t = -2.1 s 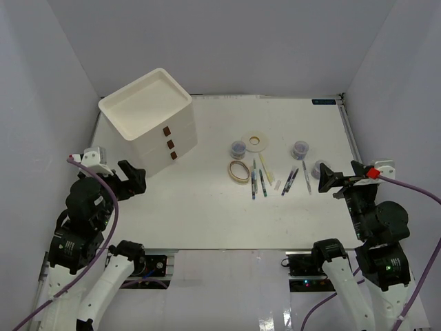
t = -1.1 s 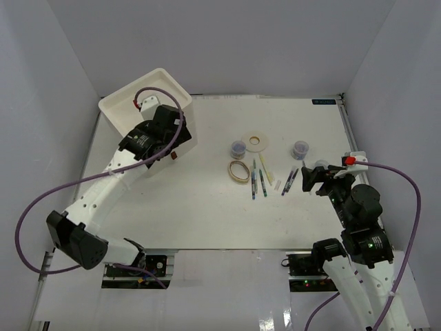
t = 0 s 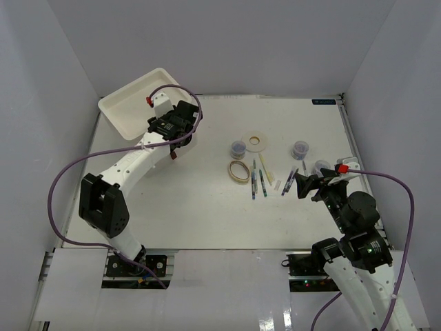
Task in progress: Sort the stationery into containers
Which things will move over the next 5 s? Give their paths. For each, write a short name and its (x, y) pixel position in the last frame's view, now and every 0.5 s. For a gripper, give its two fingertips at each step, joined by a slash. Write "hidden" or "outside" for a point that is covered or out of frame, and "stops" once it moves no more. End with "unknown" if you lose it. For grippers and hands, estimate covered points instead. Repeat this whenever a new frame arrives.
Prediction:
white top drawer: (156, 121) (156, 121) (157, 122) (164, 127) (170, 132) stops
clear blue-grey pen: (307, 177) (307, 177) (307, 177) (307, 177) (307, 177) hidden hidden (307, 177) (307, 177) (305, 174) (300, 168)
robot's left gripper: (160, 135)/(173, 127) (164, 133)/(169, 131) (169, 134)/(169, 134) (181, 145)/(181, 145) (181, 154)/(197, 147) (187, 143)/(211, 140) (178, 158)/(200, 163) (176, 163)/(198, 169) (177, 165)/(199, 171) (179, 167)/(200, 172) (183, 169)/(203, 174)
robot's right gripper: (296, 173)/(320, 168) (295, 174)/(318, 168) (295, 174)/(318, 168) (294, 174)/(318, 169) (292, 174)/(316, 169) (288, 178)/(311, 180) (293, 186)/(314, 192) (301, 185)/(315, 189) (303, 185)/(313, 188) (305, 183)/(310, 184) (305, 186)/(306, 187)

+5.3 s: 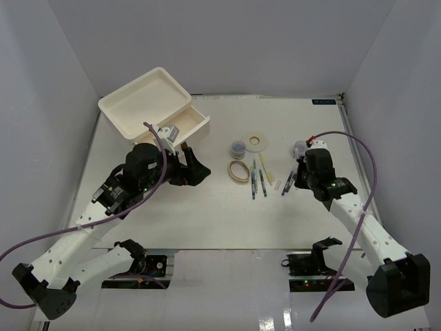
clear blue-grey pen: (298, 163) (276, 151) (265, 147) (259, 147) hidden hidden hidden hidden hidden hidden hidden
yellow pen: (265, 169) (265, 169) (265, 169) (265, 169) (265, 169) (265, 169) (265, 169) (265, 169) (265, 169) (268, 164) (270, 159)
robot's left gripper: (191, 168)/(210, 170) (232, 148)/(252, 146) (258, 146)/(274, 145) (269, 144)/(271, 144) (222, 115)/(225, 116) (183, 110)/(188, 113) (173, 112)/(191, 123) (155, 119)/(182, 123) (162, 143)/(186, 147) (165, 145)/(189, 148) (169, 147)/(192, 150)
robot's right gripper: (296, 177)/(297, 178) (270, 165)/(272, 165) (266, 162)/(267, 162) (261, 164)/(271, 160) (266, 172)/(284, 165) (268, 182)/(286, 174) (267, 178)/(288, 170) (265, 169)/(279, 164) (260, 165)/(268, 162) (262, 164)/(265, 163) (265, 165)/(267, 164)

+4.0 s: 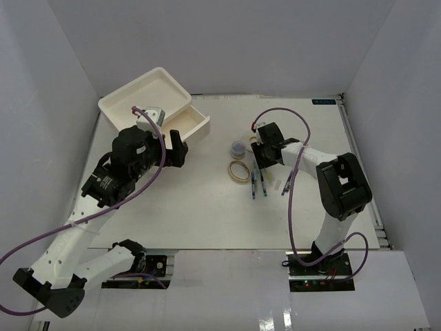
yellow pen: (265, 169) (268, 164) (271, 159) (270, 156) (264, 156) (261, 160) (260, 161) hidden hidden hidden hidden
robot's left gripper: (162, 144)/(186, 147) (165, 145)/(189, 148) (169, 147)/(192, 150) (188, 145)/(208, 145) (236, 143)/(256, 142) (259, 143)/(267, 143) (261, 142)/(263, 142) (233, 108)/(236, 108) (174, 97)/(177, 98) (175, 108)/(184, 113) (168, 106)/(193, 114)
robot's right gripper: (260, 165)/(267, 162) (262, 164)/(265, 163) (266, 165)/(267, 164) (267, 145)/(268, 145) (261, 153)/(262, 152) (260, 157)/(261, 156) (255, 160)/(266, 154) (259, 171)/(277, 162) (260, 185)/(278, 177) (259, 187)/(277, 179) (257, 167)/(275, 164)

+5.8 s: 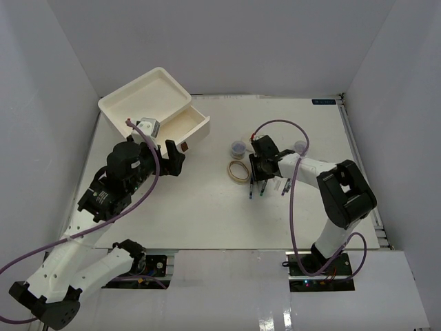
clear pale green pen: (256, 174) (259, 171) (258, 164) (255, 157) (255, 159) (256, 160) hidden hidden hidden hidden hidden
dark green pen: (265, 182) (271, 184) (276, 185) stops
robot's left gripper: (159, 150)/(184, 154) (163, 153)/(186, 157) (187, 151)/(207, 152) (238, 148)/(258, 149) (256, 149)/(264, 149) (256, 148)/(258, 148) (210, 108)/(212, 109) (178, 114)/(182, 116) (173, 109)/(190, 116) (190, 138)/(211, 142) (186, 145)/(207, 149)
robot's right gripper: (255, 178)/(261, 177) (258, 176)/(259, 176) (259, 158)/(260, 158) (253, 159)/(254, 159) (254, 163)/(255, 162) (248, 165)/(261, 160) (255, 178)/(274, 170) (256, 183)/(275, 175) (258, 184)/(277, 176) (259, 184)/(279, 176) (260, 187)/(279, 179)

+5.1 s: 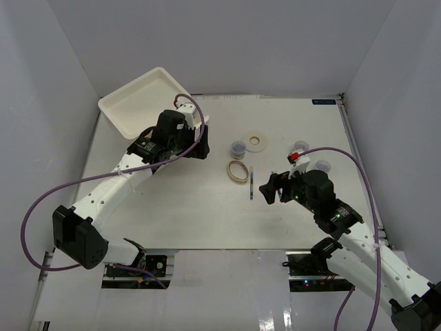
white top drawer: (170, 132) (164, 127) (159, 123) (157, 121) stops
robot's left gripper: (185, 145)/(207, 149) (175, 137)/(198, 141) (168, 134)/(191, 139) (161, 131)/(184, 136) (166, 130)/(190, 134) (164, 157)/(184, 150) (160, 155)/(174, 146) (164, 147)/(176, 140) (165, 146)/(173, 141) (169, 144)/(169, 144) (179, 151)/(179, 151)
robot's right gripper: (260, 187)/(279, 179) (260, 189)/(280, 181) (260, 189)/(280, 181) (260, 189)/(279, 181) (260, 190)/(280, 182) (261, 189)/(280, 182) (260, 194)/(279, 185) stops

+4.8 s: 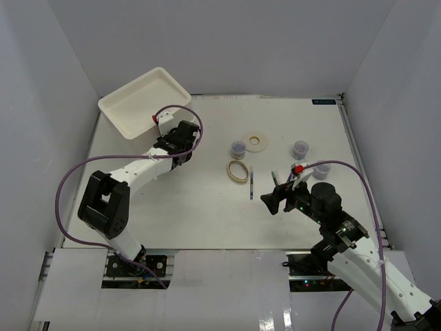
white middle drawer: (161, 135) (171, 143) (177, 147) stops
tan tape ring: (238, 172) (238, 172) (238, 172) (238, 172) (238, 172) (238, 172) (238, 172) (238, 172) (236, 174) (233, 171) (233, 163)
robot's left gripper: (172, 145)/(172, 145) (185, 160)/(185, 160) (189, 169)/(196, 166) (201, 158)/(220, 153) (229, 160)/(247, 159) (238, 173)/(255, 174) (238, 175)/(252, 178) (238, 174)/(250, 182) (238, 179)/(246, 186) (238, 184)/(240, 186) (248, 163)/(250, 164)
robot's right gripper: (261, 196)/(279, 186) (262, 195)/(280, 185) (262, 195)/(280, 185) (261, 196)/(279, 186) (264, 195)/(284, 187) (268, 194)/(289, 189) stops

